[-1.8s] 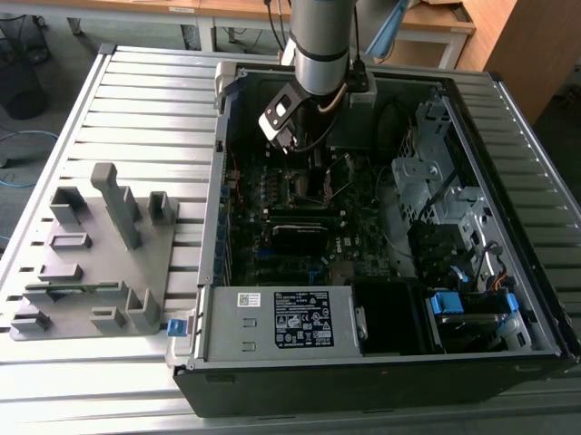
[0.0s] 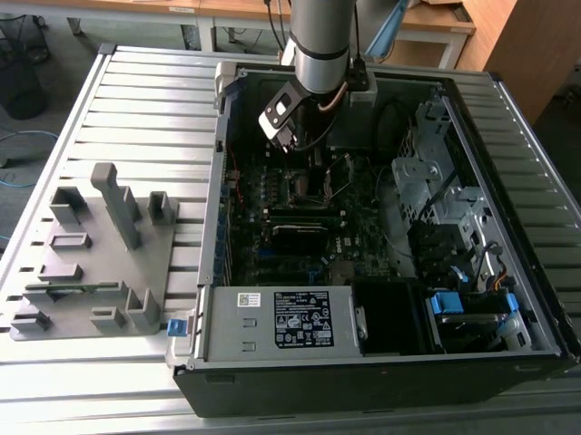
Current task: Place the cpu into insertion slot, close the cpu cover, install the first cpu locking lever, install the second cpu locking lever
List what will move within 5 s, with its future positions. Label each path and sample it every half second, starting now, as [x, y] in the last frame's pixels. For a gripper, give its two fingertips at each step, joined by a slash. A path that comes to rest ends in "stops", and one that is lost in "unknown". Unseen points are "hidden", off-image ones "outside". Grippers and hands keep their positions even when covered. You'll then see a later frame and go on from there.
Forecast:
black robot gripper: [312, 195]/[311, 170] [312, 192]/[311, 173] [311, 189]/[311, 175] [311, 186]/[311, 177] [311, 183]/[311, 178] [311, 182]/[311, 179] [311, 183]/[311, 179] [310, 185]/[310, 181] stops

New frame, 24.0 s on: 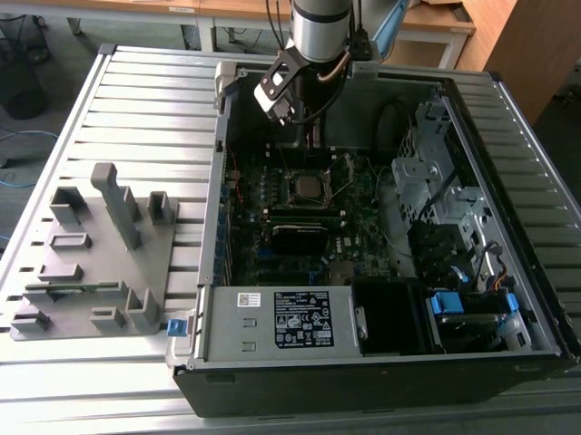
black robot gripper: [312, 160]/[312, 157] [312, 160]/[312, 156] [313, 159]/[313, 156] [314, 159]/[314, 156] [315, 159]/[315, 155] [317, 159]/[317, 155] [318, 159]/[318, 155] [318, 158]/[318, 154] [319, 158]/[319, 154] [319, 158]/[319, 154] [324, 158]/[324, 154]

